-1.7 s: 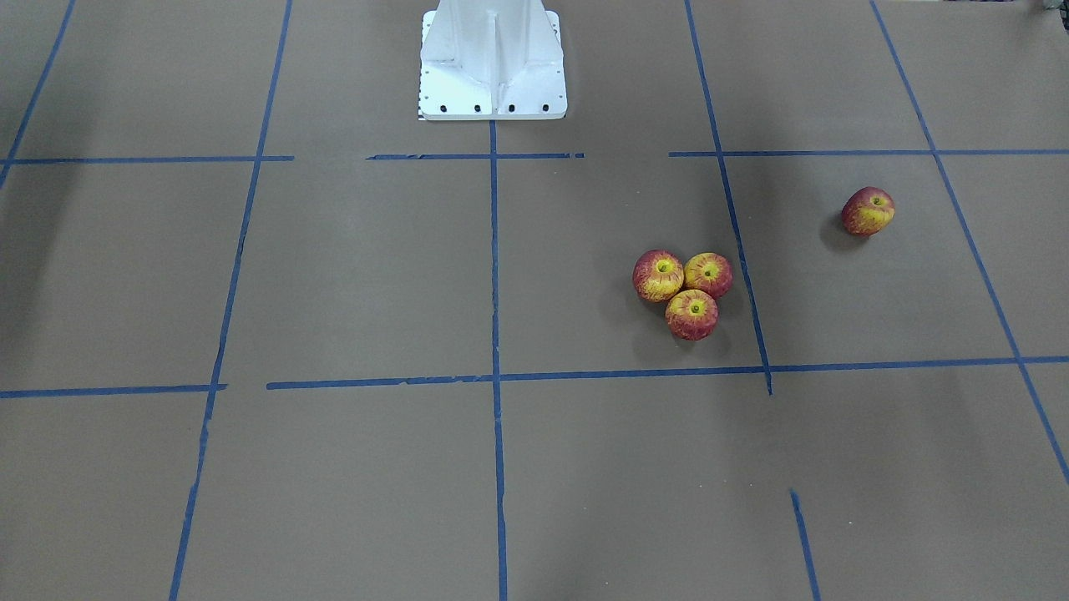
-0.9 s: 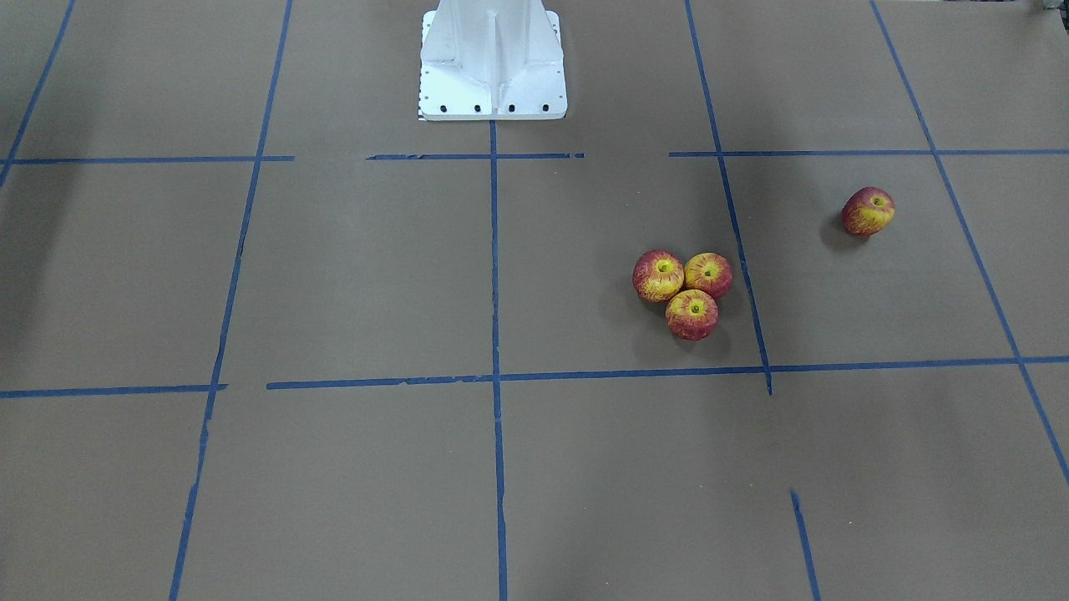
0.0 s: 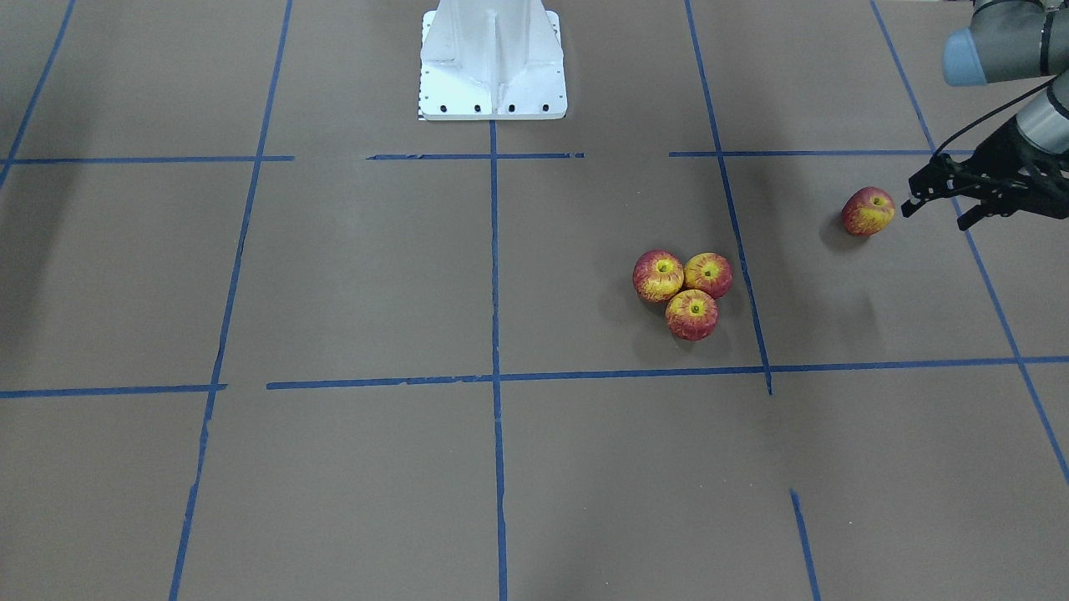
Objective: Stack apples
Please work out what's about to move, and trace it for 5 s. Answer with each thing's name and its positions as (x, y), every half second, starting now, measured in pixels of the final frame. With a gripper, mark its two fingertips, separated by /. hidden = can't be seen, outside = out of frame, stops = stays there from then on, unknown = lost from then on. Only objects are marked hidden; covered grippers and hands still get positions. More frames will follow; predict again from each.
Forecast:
red-yellow apple: (867, 212) (867, 212) (867, 212) (867, 212) (864, 211) (854, 205) (797, 225) (728, 251) (707, 260) (700, 264) (702, 270)
robot's left gripper: (957, 228)/(903, 215) (905, 219)/(856, 210) (904, 220)/(855, 213) (897, 219)/(849, 212) (887, 218)/(842, 210) (871, 214)/(835, 206) (806, 220)/(770, 211) (736, 253)/(696, 250) (717, 263)/(676, 261) (715, 264)/(674, 263) (719, 273)/(678, 271)

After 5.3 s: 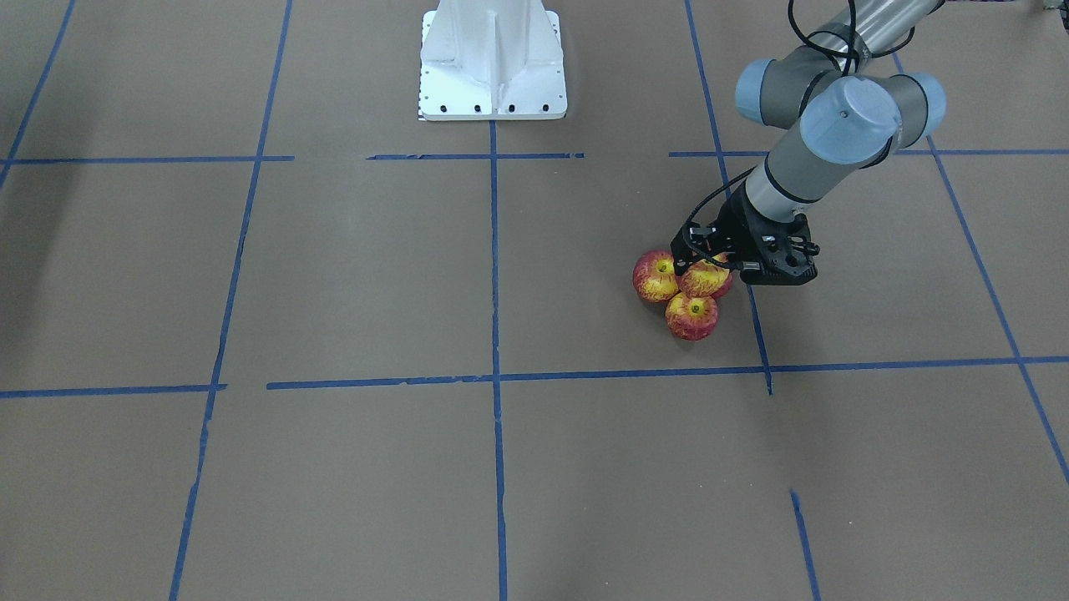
robot's left gripper: (719, 274)/(678, 273) (725, 271)/(672, 269) (767, 259)/(708, 257) (959, 255)/(882, 245) outside outside outside stops

